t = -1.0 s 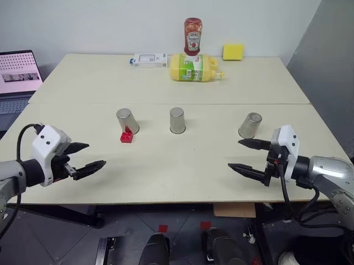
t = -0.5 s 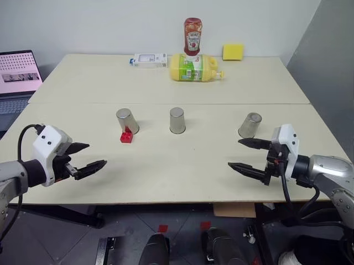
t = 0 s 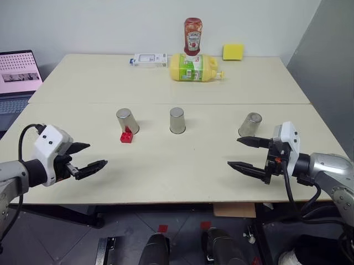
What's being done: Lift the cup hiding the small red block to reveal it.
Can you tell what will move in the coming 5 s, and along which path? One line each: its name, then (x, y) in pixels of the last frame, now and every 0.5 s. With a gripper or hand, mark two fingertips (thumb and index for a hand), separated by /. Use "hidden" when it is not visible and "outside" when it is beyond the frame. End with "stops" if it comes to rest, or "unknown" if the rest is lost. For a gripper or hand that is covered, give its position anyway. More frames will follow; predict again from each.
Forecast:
small red block: (127, 137) (127, 137) (127, 138) (126, 139) hidden hidden hidden hidden hidden hidden (175, 126)
steel cup: (128, 121) (128, 121) (127, 122) (123, 124) (149, 110) (175, 117) (179, 121) (179, 121) (178, 121) (188, 122) (201, 123)
steel cup: (177, 120) (177, 120) (177, 120) (177, 120) (156, 125) (127, 123) (120, 123) (120, 123) (118, 123) stops
left gripper: (91, 145)/(108, 161) (94, 141)/(111, 158) (97, 140)/(114, 157) (98, 139)/(115, 156) (98, 137)/(115, 155) (105, 135)/(120, 153) (114, 130)/(128, 149) (113, 130)/(128, 148) (112, 130)/(127, 149) (117, 128)/(132, 147) (122, 126)/(136, 145)
right gripper: (237, 140)/(227, 162) (237, 140)/(229, 163) (240, 140)/(231, 164) (240, 142)/(232, 165) (240, 142)/(232, 165) (230, 134)/(219, 156) (212, 121)/(199, 140) (181, 108)/(169, 118) (179, 112)/(169, 121) (189, 114)/(180, 123) (203, 115)/(193, 124)
hand on the left: outside outside (250, 94)/(241, 92) (148, 122)/(133, 115) (154, 114)/(140, 106) outside outside outside outside outside outside
hand on the right: outside outside outside (252, 82)/(244, 86) (176, 113)/(163, 124) (207, 107)/(196, 114) (324, 86)/(318, 87) outside outside outside outside

